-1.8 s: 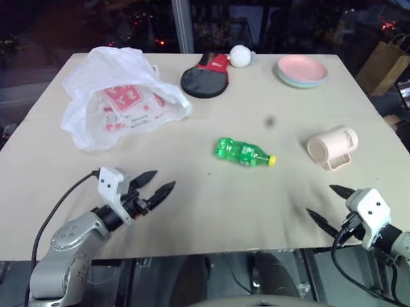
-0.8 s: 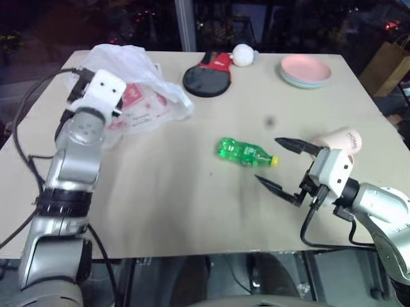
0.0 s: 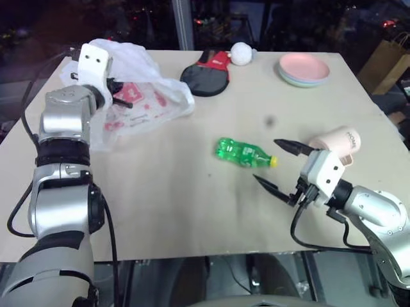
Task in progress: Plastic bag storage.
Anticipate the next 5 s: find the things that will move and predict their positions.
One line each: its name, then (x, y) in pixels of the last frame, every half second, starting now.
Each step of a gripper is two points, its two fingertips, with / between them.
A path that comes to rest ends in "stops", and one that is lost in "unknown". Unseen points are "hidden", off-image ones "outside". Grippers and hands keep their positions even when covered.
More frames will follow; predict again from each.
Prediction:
white plastic bag with red print: (126, 93) (142, 92) (152, 93) (160, 95) (181, 98) (205, 99) (205, 85) (208, 89) (213, 91) (215, 96) (215, 102)
green soda bottle: (244, 153) (244, 153) (241, 151) (239, 158) (245, 163) (249, 160) (237, 154) (222, 138) (226, 126) (211, 121) (201, 118)
left gripper: (114, 77)/(124, 83) (144, 82)/(149, 85) (158, 84)/(161, 86) (165, 88)/(169, 91) (185, 67)/(189, 69) (207, 36)/(210, 38) (214, 6)/(217, 7) (207, 34)/(210, 37) (228, 79)/(232, 81) (224, 88)/(227, 90) (209, 79)/(213, 81)
right gripper: (252, 174)/(274, 140) (247, 169)/(264, 141) (241, 164)/(255, 141) (239, 171)/(252, 149) (245, 179)/(259, 155) (246, 178)/(265, 154) (236, 175)/(256, 148) (221, 156)/(239, 136) (220, 135)/(235, 120) (204, 128)/(217, 111) (196, 121)/(214, 105)

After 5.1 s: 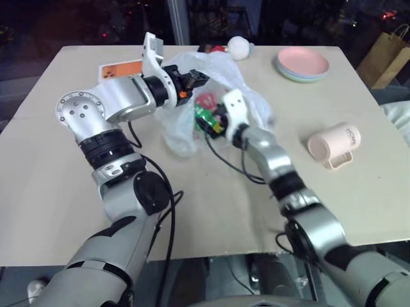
white plastic bag with red print: (215, 102) (217, 104) (218, 104) (217, 104) (213, 104) (211, 105) (209, 106) (208, 107) (209, 108) (206, 108) (205, 108)
green soda bottle: (201, 117) (201, 118) (201, 120) (201, 120) (198, 118) (197, 117) stops
pale pink mug: (332, 146) (332, 146) (330, 144) (329, 143) (251, 142) (227, 126) (221, 106) (220, 100) stops
left gripper: (206, 76)/(209, 78) (212, 74)/(215, 76) (217, 69)/(220, 71) (213, 71)/(216, 73) (205, 68)/(208, 71) (204, 70)/(207, 72) (204, 73)/(207, 75) (201, 74)/(204, 76) (203, 80)/(207, 83) (169, 111)/(177, 115) (163, 143)/(178, 150)
right gripper: (196, 120)/(217, 104) (240, 136)/(265, 116) (303, 161)/(326, 149) (321, 162)/(329, 157) (248, 169)/(252, 163) (224, 157)/(234, 145) (218, 139)/(234, 120) (234, 128)/(260, 111) (253, 127)/(266, 117) (259, 126)/(265, 120) (258, 127)/(264, 123)

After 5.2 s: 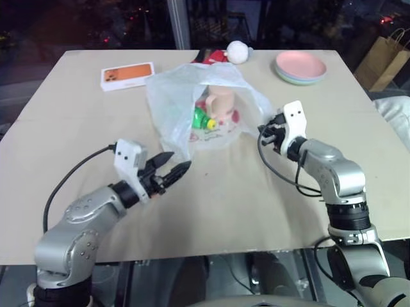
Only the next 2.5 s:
white plastic bag with red print: (206, 108) (208, 95) (220, 70) (251, 87) (244, 153) (249, 160)
green soda bottle: (195, 117) (198, 111) (210, 105) (228, 124) (237, 137) (243, 141)
pale pink mug: (220, 101) (224, 99) (240, 100) (263, 119) (269, 137) (274, 141)
left gripper: (174, 152)/(192, 161) (151, 96)/(169, 101) (121, 0)/(126, 1) (144, 27)/(149, 27) (172, 139)/(179, 141) (157, 157)/(179, 169)
right gripper: (258, 127)/(263, 123) (267, 91)/(272, 87) (298, 10)/(302, 6) (348, 47)/(352, 43) (275, 216)/(285, 211) (286, 213)/(320, 189)

